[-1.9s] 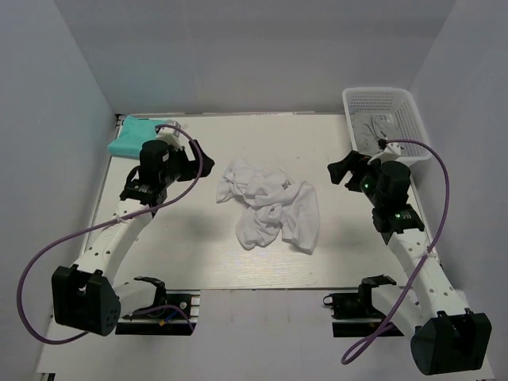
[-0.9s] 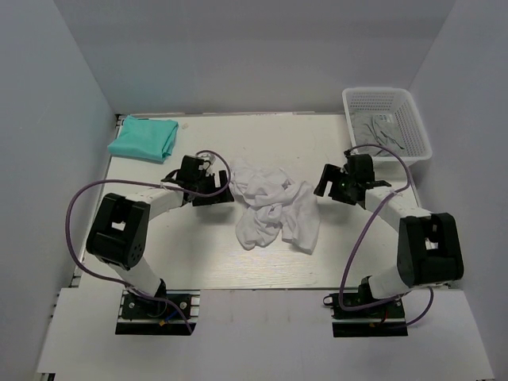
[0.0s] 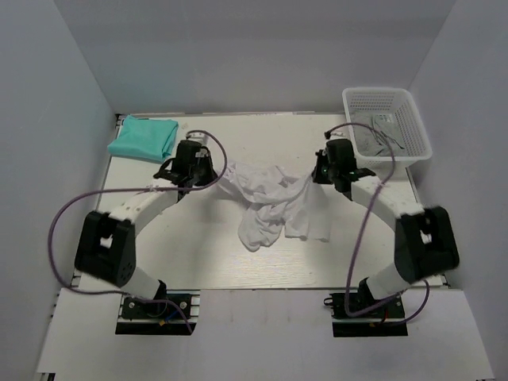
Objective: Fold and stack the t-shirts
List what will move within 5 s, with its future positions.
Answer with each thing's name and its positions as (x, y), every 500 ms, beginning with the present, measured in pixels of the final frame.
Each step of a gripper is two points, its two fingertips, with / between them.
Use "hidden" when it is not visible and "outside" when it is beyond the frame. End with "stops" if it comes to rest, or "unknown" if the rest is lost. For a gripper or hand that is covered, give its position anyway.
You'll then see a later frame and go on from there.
white t-shirt: (275, 202) (267, 164) (255, 196) (265, 209) (266, 209) (266, 209) (266, 209) (266, 208) (264, 200) (268, 172) (267, 183)
robot's left gripper: (216, 176)/(216, 176) (145, 133)/(145, 133) (142, 114)/(142, 114) (175, 174)/(197, 166) (191, 186)/(214, 179) (215, 254)/(236, 249) (227, 246)/(227, 246) (220, 233)/(220, 233) (213, 173)/(213, 173) (162, 121)/(162, 121) (75, 133)/(75, 133)
robot's right gripper: (314, 174)/(314, 174) (370, 137)/(370, 137) (369, 133)/(369, 133) (320, 184)/(342, 189) (327, 180)/(350, 190) (329, 194)/(351, 206) (338, 214)/(359, 227) (345, 225)/(348, 227) (351, 183)/(351, 183) (392, 118)/(392, 118) (492, 97)/(492, 97)

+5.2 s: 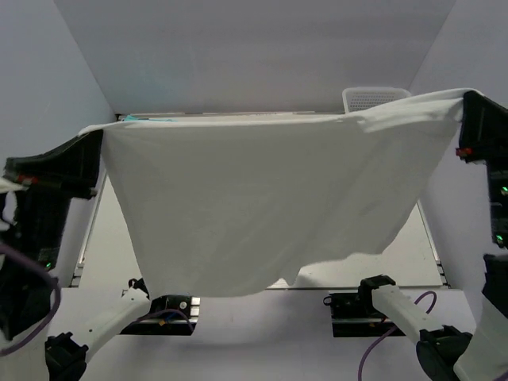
white t-shirt: (266, 191) (284, 212) (266, 210) (264, 209) (264, 200) (264, 183) (264, 179) (264, 179) (264, 179) (265, 180) (268, 183)
robot's left gripper: (99, 122)/(99, 122) (189, 136)/(189, 136) (183, 150)/(205, 142) (189, 179)/(211, 172) (194, 174)/(215, 167) (193, 160)/(213, 151) (171, 191)/(193, 178) (168, 238)/(187, 221) (181, 225)/(181, 225) (183, 226)/(183, 226) (182, 232)/(182, 232)
robot's right gripper: (470, 86)/(470, 86) (343, 103)/(343, 103) (309, 126)/(331, 132) (308, 166)/(330, 172) (309, 177)/(330, 183) (305, 155)/(326, 159) (302, 160)/(324, 163) (310, 194)/(331, 199) (311, 215)/(332, 222) (311, 244)/(328, 252) (320, 261)/(320, 261)

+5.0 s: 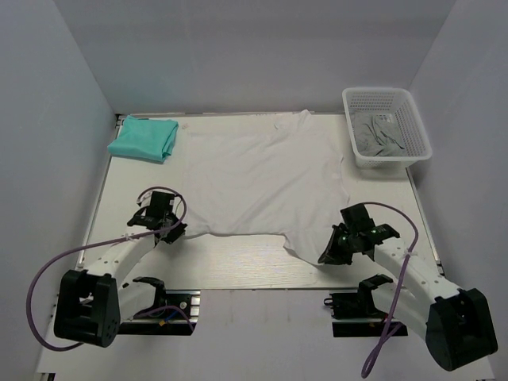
white t-shirt: (268, 183) (268, 178) (267, 170) (266, 167) (266, 165) (265, 162) (263, 156) (263, 156) (263, 156) (264, 168) (267, 189)
robot's left gripper: (182, 232)/(182, 232) (188, 214)/(188, 214) (186, 188)/(186, 188) (185, 179)/(185, 179) (173, 168)/(190, 151) (180, 182)/(199, 169) (180, 181)/(199, 168) (182, 182)/(202, 170) (193, 180)/(212, 169) (198, 184)/(216, 172) (189, 211)/(209, 199)
robot's right gripper: (320, 261)/(320, 261) (317, 227)/(317, 227) (323, 191)/(323, 191) (324, 169)/(324, 169) (311, 146)/(329, 158) (293, 171)/(310, 181) (282, 144)/(299, 152) (275, 137)/(292, 142) (292, 129)/(312, 134) (308, 159)/(328, 167) (319, 210)/(339, 222)

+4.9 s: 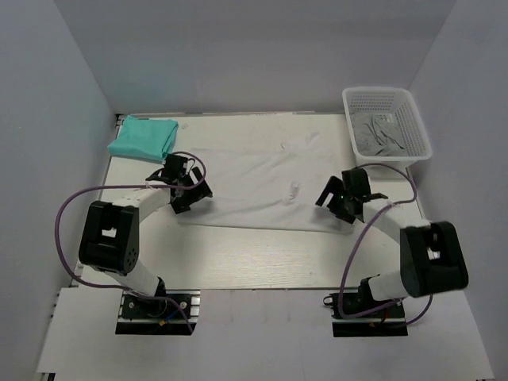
white t-shirt: (267, 187) (268, 197) (268, 198) (266, 194) (266, 193) (266, 193) (266, 193) (266, 193) (266, 192) (266, 193) (265, 197)
robot's left gripper: (190, 208)/(210, 196) (181, 202)/(202, 188) (182, 197)/(203, 183) (185, 188)/(205, 175) (184, 150)/(204, 140) (188, 153)/(208, 145) (194, 149)/(201, 146) (198, 146)/(198, 146) (197, 146)/(197, 146) (195, 151)/(195, 151) (189, 164)/(189, 164)
robot's right gripper: (317, 203)/(337, 215) (306, 213)/(327, 221) (277, 202)/(297, 205) (273, 194)/(293, 195) (300, 153)/(324, 156) (307, 153)/(330, 157) (308, 156)/(330, 159) (310, 130)/(331, 134) (314, 134)/(327, 137) (323, 139)/(323, 139) (329, 154)/(329, 154)

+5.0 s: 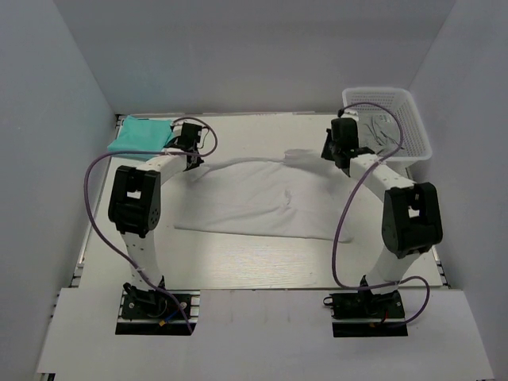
white t-shirt: (265, 197) (265, 202) (265, 203) (265, 206) (265, 208) (265, 207) (265, 202) (269, 201) (269, 201) (275, 186) (279, 174)
robot's left gripper: (190, 165)/(190, 165) (188, 161)/(188, 161) (185, 160)/(185, 160) (182, 170)/(182, 170) (155, 189)/(176, 180) (187, 187)/(209, 178) (217, 222)/(239, 214) (234, 237)/(255, 236) (214, 226)/(237, 223) (215, 223)/(238, 220) (224, 235)/(247, 234)
robot's right gripper: (329, 151)/(329, 151) (339, 161)/(339, 161) (342, 174)/(342, 174) (340, 202)/(340, 202) (329, 218)/(349, 227) (311, 205)/(332, 214) (290, 157)/(309, 164) (275, 137)/(292, 138) (276, 188)/(296, 190) (277, 168)/(297, 172) (286, 173)/(307, 176)

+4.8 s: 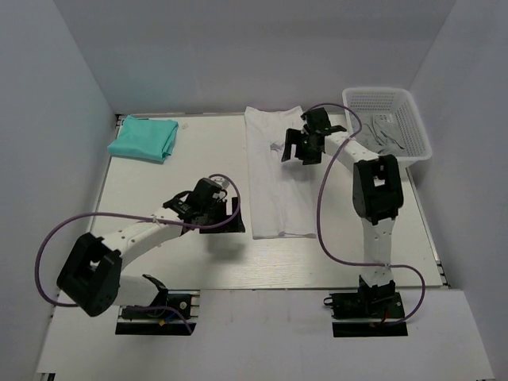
white t-shirt: (279, 174) (279, 174) (279, 174) (278, 178) (276, 181) (276, 174) (276, 166) (277, 164) stops
robot's left gripper: (221, 231)/(244, 230) (238, 236)/(257, 237) (254, 234)/(254, 234) (252, 240)/(252, 240) (252, 247)/(252, 247) (254, 197)/(254, 197) (251, 172)/(251, 172) (249, 165)/(249, 165) (243, 156)/(260, 155) (221, 154)/(244, 152) (213, 189)/(236, 186)
robot's right gripper: (282, 160)/(302, 163) (300, 214)/(321, 219) (300, 228)/(314, 233) (306, 242)/(306, 242) (301, 249)/(301, 249) (295, 204)/(295, 204) (293, 170)/(293, 170) (294, 163)/(294, 163) (288, 155)/(299, 161) (284, 154)/(302, 160) (263, 153)/(277, 156)

